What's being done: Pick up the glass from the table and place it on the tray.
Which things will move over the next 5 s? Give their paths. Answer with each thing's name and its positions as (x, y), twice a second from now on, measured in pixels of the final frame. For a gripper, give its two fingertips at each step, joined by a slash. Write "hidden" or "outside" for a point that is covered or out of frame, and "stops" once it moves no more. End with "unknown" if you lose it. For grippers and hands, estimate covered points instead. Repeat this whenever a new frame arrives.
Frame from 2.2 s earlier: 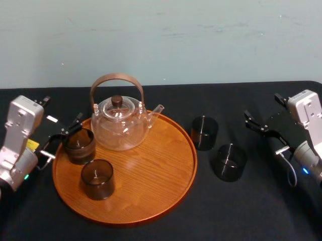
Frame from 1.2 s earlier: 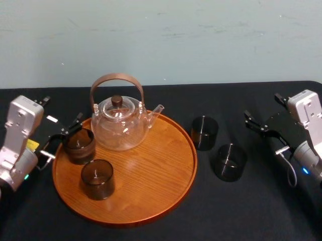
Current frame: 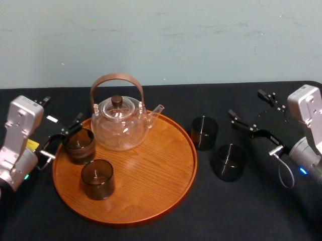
robot's right gripper: (231, 110)/(259, 92) (215, 127)/(241, 106) (212, 145)/(237, 125) (218, 159)/(244, 140) (220, 165)/(247, 147) (229, 166)/(255, 151) (228, 169)/(253, 156) (224, 170)/(249, 157) (218, 167)/(241, 155) (213, 163)/(236, 150) (214, 162)/(236, 151)

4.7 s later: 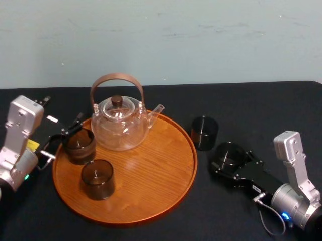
smoky glass cup: (228, 160) (225, 157) (222, 154) (203, 154) (176, 157) (159, 163) (149, 168) (144, 172) (142, 174) (142, 175) (141, 178)
robot's right gripper: (214, 163)/(236, 151) (215, 162)/(236, 151) (211, 160)/(232, 148) (188, 158)/(208, 142) (158, 164)/(177, 146) (144, 170)/(162, 151) (134, 177)/(152, 157) (129, 180)/(146, 160) (127, 182)/(144, 163) stops

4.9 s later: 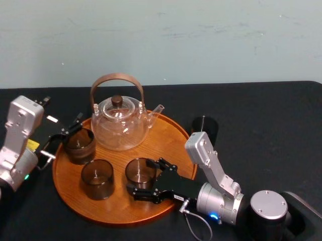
robot's right gripper: (127, 183)/(146, 162) (129, 176)/(148, 153) (139, 157)/(160, 134) (165, 151)/(187, 131) (196, 149)/(220, 133) (207, 147)/(232, 134) (208, 142)/(232, 131) (207, 140)/(230, 129) (207, 138)/(230, 127) (204, 135)/(226, 124) (196, 133)/(218, 122)

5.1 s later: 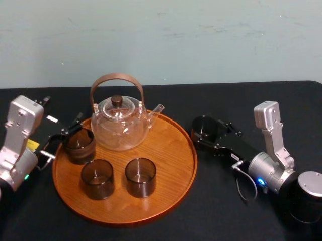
smoky glass cup: (204, 133) (204, 133) (204, 133) (204, 133) (204, 133) (199, 127) (190, 124) (178, 126) (168, 130) (164, 137) (162, 139)
robot's right gripper: (195, 133)/(217, 122) (192, 133)/(214, 122) (192, 133)/(214, 122) (193, 132)/(213, 123) (194, 132)/(213, 122) (189, 127)/(209, 115) (179, 126)/(199, 112) (166, 128)/(185, 114) (157, 132)/(176, 118) (153, 139)/(171, 124) (151, 141)/(169, 126)

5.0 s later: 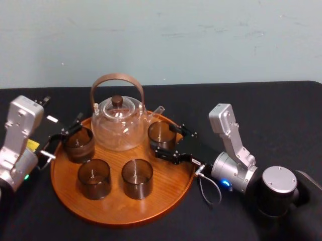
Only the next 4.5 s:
smoky glass cup: (162, 139) (162, 142) (163, 145) stops
robot's right gripper: (151, 141)/(169, 126) (152, 144)/(170, 129) (153, 148)/(170, 132) (152, 148)/(172, 131) (154, 141)/(174, 123) (157, 136)/(177, 117) (182, 127)/(204, 110) (218, 126)/(242, 113) stops

